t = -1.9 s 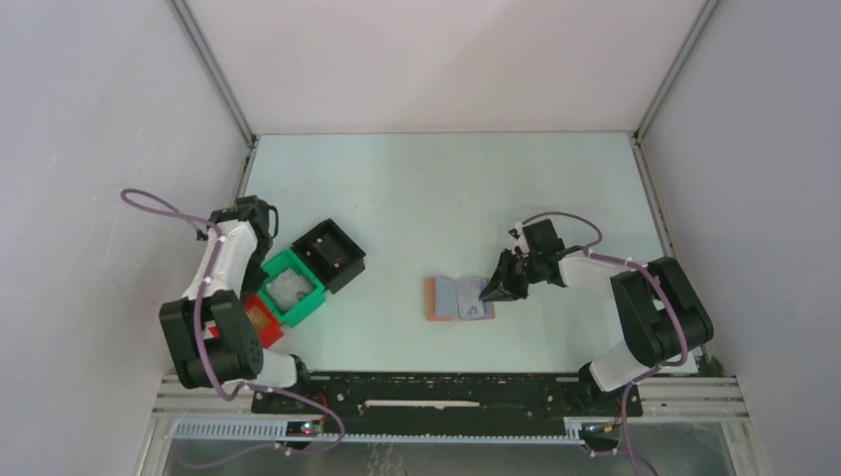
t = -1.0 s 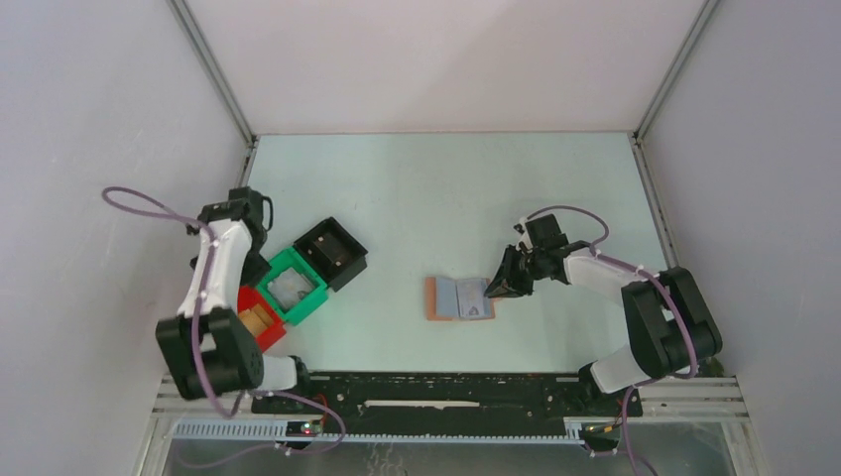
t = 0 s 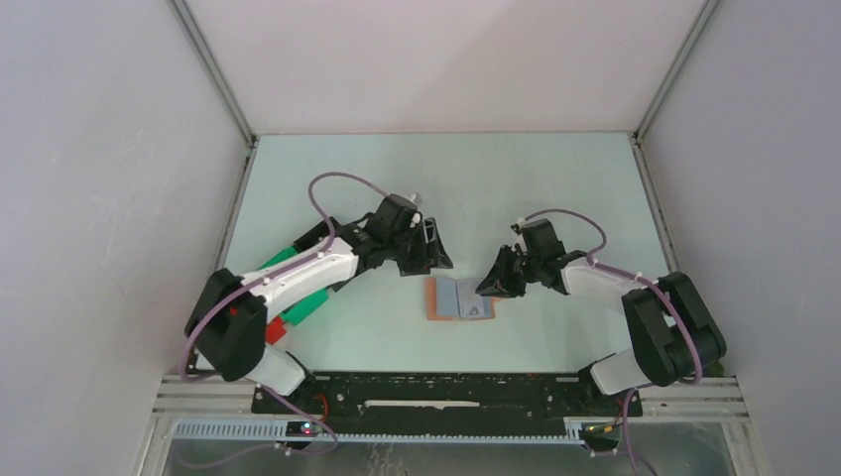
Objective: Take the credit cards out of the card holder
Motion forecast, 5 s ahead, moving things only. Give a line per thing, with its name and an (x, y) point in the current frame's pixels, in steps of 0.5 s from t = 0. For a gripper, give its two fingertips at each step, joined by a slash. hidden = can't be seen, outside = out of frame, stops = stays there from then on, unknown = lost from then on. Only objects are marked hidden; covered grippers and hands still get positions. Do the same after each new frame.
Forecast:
silver card with black stripe: (473, 298) (473, 298) (467, 298) (461, 298) (459, 298) (458, 298) (456, 298) (454, 298) (451, 298) (446, 297) (442, 297)
robot's left gripper: (432, 270)/(451, 265) (444, 290)/(462, 284) (449, 293)/(465, 288) (450, 293)/(465, 288) (438, 294)/(454, 290) (427, 299)/(441, 295) (431, 300)/(444, 296) (433, 299)/(446, 295) (433, 299)/(446, 295) (417, 295)/(432, 289) (401, 288)/(418, 281)
robot's right gripper: (477, 290)/(481, 292) (479, 296)/(483, 298) (473, 295)/(476, 297) (470, 296)/(473, 298) (467, 296)/(470, 298) (470, 295)/(473, 297) (469, 296)/(472, 298) (466, 296)/(469, 298) (461, 293)/(464, 295) (450, 289)/(453, 291) (431, 287)/(434, 289)

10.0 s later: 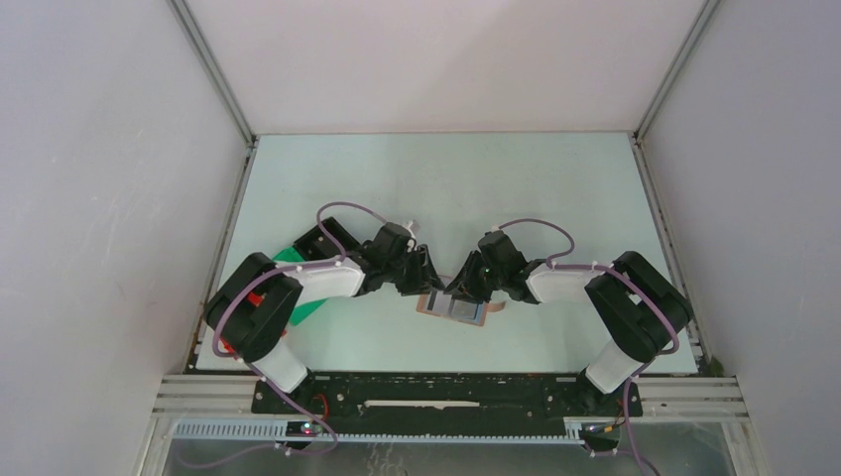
silver card with black stripe: (440, 295) (442, 295) (443, 295) (447, 295) (455, 298) (466, 302) (475, 304) (479, 303) (477, 297) (471, 290) (463, 283)
robot's left gripper: (431, 290)/(443, 287) (436, 291)/(447, 288) (435, 292)/(447, 289) (435, 291)/(446, 288) (434, 291)/(445, 288) (434, 291)/(445, 288) (432, 291)/(444, 287) (429, 290)/(441, 286) (431, 295)/(452, 289) (447, 285)/(464, 280) (455, 282)/(467, 276)
robot's right gripper: (447, 291)/(454, 295) (450, 291)/(456, 294) (451, 292)/(455, 294) (460, 293)/(460, 293) (468, 296)/(468, 296) (478, 300)/(478, 300) (486, 301)/(486, 301) (489, 296)/(489, 296) (485, 290)/(485, 290) (479, 281)/(479, 281) (474, 277)/(474, 277)

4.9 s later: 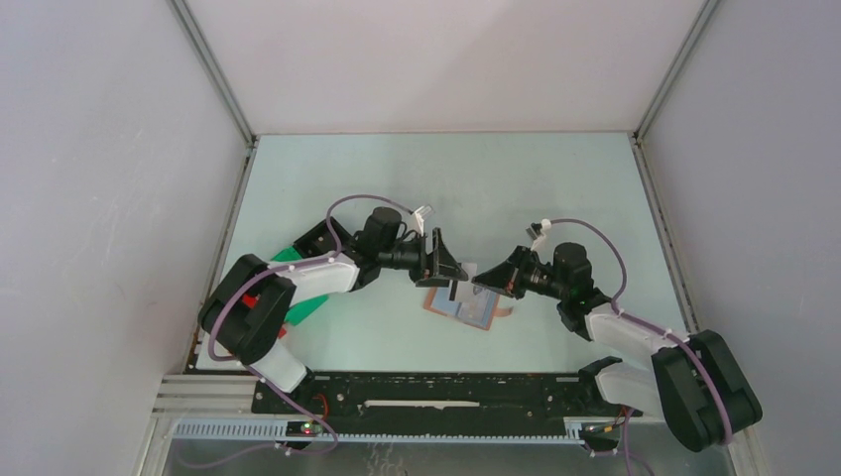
silver card with black stripe: (464, 284) (458, 280) (437, 276) (332, 257) (305, 277) (295, 284) (292, 287) (292, 287) hidden hidden hidden
robot's left gripper: (453, 283)/(467, 277) (458, 280)/(463, 277) (439, 278)/(439, 278) (324, 250)/(324, 250) (287, 272)/(287, 272) (281, 283)/(283, 283) (275, 281)/(285, 279) (339, 246)/(356, 245) (434, 278)/(447, 277) (460, 291)/(471, 289) (457, 295)/(468, 293)
robot's right gripper: (474, 278)/(474, 278) (470, 275)/(470, 275) (470, 267)/(480, 278) (483, 266)/(498, 276) (483, 271)/(498, 281) (480, 267)/(495, 277) (480, 268)/(496, 278) (492, 283)/(507, 294) (485, 300)/(487, 301) stops

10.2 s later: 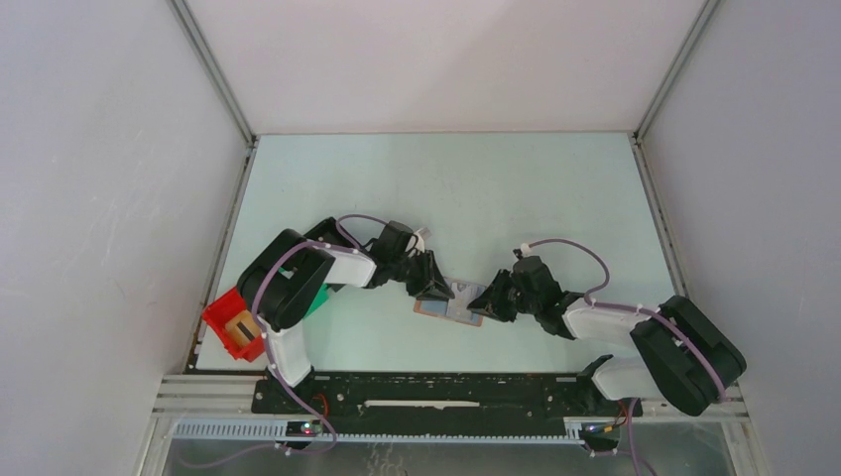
silver patterned card: (460, 301) (457, 301) (448, 299) (426, 289) (388, 272) (328, 267) (287, 279) (290, 285) (290, 287) (290, 287) hidden
robot's left gripper: (449, 298)/(453, 296) (447, 299)/(449, 297) (441, 296)/(441, 296) (416, 297)/(416, 297) (393, 267)/(393, 267) (318, 255)/(318, 255) (288, 272)/(288, 272) (281, 283)/(284, 280) (270, 283)/(281, 274) (388, 267)/(401, 264) (430, 279)/(439, 277)
robot's right gripper: (469, 307)/(472, 309) (463, 305)/(466, 307) (463, 304)/(466, 306) (464, 303)/(467, 305) (467, 302)/(470, 305) (472, 299)/(482, 305) (478, 298)/(488, 304) (479, 297)/(489, 304) (480, 297)/(490, 303) (476, 297)/(486, 303) (466, 298)/(476, 304)

